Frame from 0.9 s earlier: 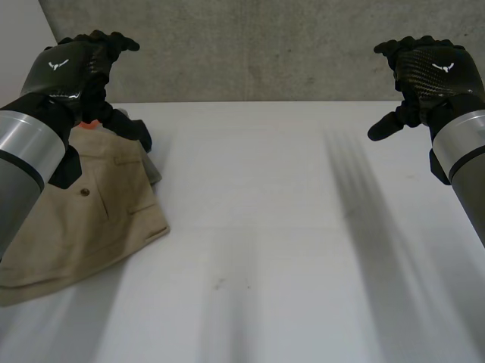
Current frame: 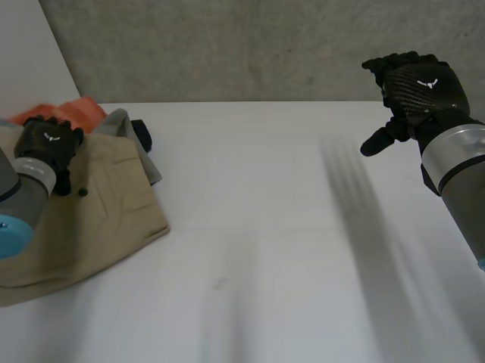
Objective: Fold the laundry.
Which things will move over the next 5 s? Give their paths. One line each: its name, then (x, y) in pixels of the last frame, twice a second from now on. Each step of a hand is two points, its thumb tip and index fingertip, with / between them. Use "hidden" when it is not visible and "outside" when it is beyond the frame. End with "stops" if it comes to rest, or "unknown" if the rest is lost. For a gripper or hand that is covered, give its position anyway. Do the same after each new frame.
khaki shorts: (67, 212) (122, 182) (289, 214) (287, 197) (276, 112) (274, 137) (277, 193) (289, 253) (288, 278) stops
gray towel: (99, 155) hidden (280, 188) (280, 184) (277, 165) (280, 156) (286, 154) (286, 154) (286, 154) (319, 151) (351, 147)
left robot hand: (64, 192)/(80, 136) (130, 146)/(137, 111) (280, 209)/(304, 144) (208, 160)/(234, 94) (177, 54)/(189, 29) (197, 152)/(208, 130) (201, 231)/(218, 203) (214, 323)/(244, 290) (211, 217)/(247, 155) (192, 213)/(224, 152) (173, 209)/(201, 148)
right robot hand: (364, 151)/(363, 66) (372, 154)/(368, 72) (384, 161)/(375, 82) (382, 178)/(359, 114) (383, 57)/(374, 33) (362, 121)/(353, 99) (373, 206)/(355, 185) (409, 302)/(371, 275) (365, 190)/(336, 127) (395, 159)/(375, 110) (425, 127)/(414, 94)

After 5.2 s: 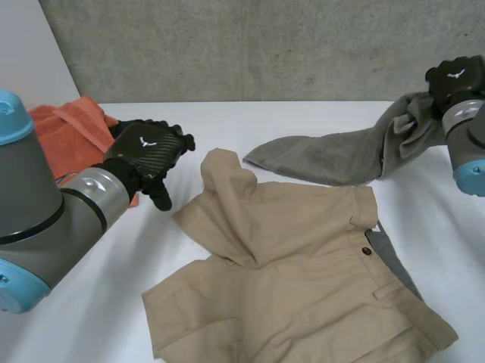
khaki shorts: (288, 278) (288, 278) (288, 278) (288, 278) (288, 278) (288, 278) (288, 278) (299, 274) (289, 222) (292, 226) (292, 227)
gray towel: (364, 146) (260, 166) (157, 186) (89, 199) (76, 200) (66, 199) (62, 193) (61, 191) (53, 211) stops
left robot hand: (165, 207)/(192, 147) (177, 224)/(205, 164) (189, 242)/(219, 180) (169, 237)/(195, 182) (101, 201)/(117, 159) (98, 223)/(114, 185) (190, 331)/(224, 284) (223, 285)/(246, 255) (200, 166)/(213, 136) (201, 196)/(216, 163) (199, 191)/(214, 158)
right robot hand: (437, 115)/(430, 87) (410, 168)/(393, 126) (384, 220)/(356, 165) (370, 253)/(335, 188) (376, 254)/(340, 188) (388, 279)/(347, 216) (408, 338)/(358, 284) (394, 298)/(364, 273) (389, 218)/(352, 169) (407, 254)/(366, 196) (405, 290)/(363, 224)

